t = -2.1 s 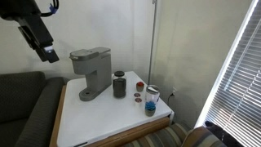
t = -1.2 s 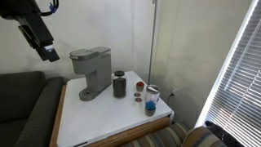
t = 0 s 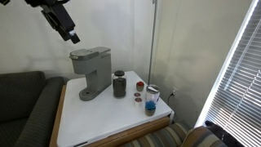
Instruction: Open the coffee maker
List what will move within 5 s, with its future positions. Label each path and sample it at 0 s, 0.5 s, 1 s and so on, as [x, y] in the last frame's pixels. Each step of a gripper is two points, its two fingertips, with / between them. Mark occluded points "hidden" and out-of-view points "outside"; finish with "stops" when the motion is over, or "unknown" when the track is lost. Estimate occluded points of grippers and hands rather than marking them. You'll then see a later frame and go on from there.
gripper: [77, 41]/[68, 40] [81, 47]/[71, 45] [90, 57]/[79, 54] [88, 60]/[79, 58] [82, 65]/[73, 62] [81, 67]/[70, 64] [81, 66]/[71, 64] [76, 65]/[72, 64] [75, 65]/[75, 65] [75, 64]/[75, 64] [73, 61]/[73, 61]

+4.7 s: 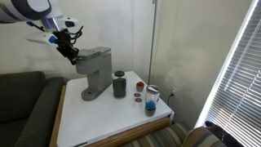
gray coffee maker: [95, 72] [95, 72] [96, 72] [97, 71] [97, 71] [97, 71] [97, 70] [97, 69] [97, 69] stops
gripper: [75, 63]/[75, 63] [73, 59]/[73, 59] [77, 59]/[77, 59] [78, 57]/[78, 57] [77, 49]/[77, 49] [78, 49]/[78, 49] [79, 47]/[79, 47] [80, 43]/[80, 43] [82, 39]/[82, 39] [86, 35]/[86, 35] [88, 33]/[88, 33]

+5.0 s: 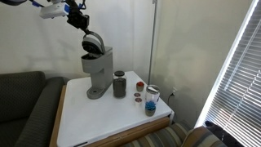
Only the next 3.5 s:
gripper: [88, 33]/[88, 33] [90, 32]/[89, 32] [91, 31]/[91, 31] [91, 31]/[91, 31] [91, 31]/[91, 31] [89, 34]/[89, 34] [83, 42]/[83, 42] [78, 41]/[75, 41]

